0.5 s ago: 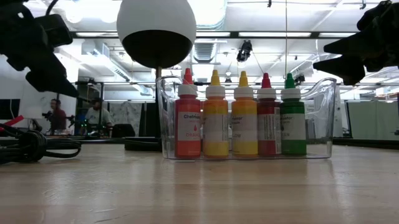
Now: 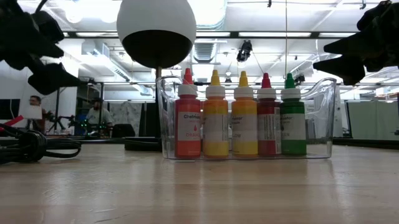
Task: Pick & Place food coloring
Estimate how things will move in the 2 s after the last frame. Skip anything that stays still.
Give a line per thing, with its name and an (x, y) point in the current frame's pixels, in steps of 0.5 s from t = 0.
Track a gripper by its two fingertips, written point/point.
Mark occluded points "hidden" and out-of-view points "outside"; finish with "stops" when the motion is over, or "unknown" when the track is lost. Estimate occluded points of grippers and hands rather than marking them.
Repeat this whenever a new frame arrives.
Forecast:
robot's left gripper: (79, 81)/(63, 56) (82, 74)/(62, 49) (91, 65)/(78, 45) (97, 61)/(90, 41) (76, 53)/(34, 27)

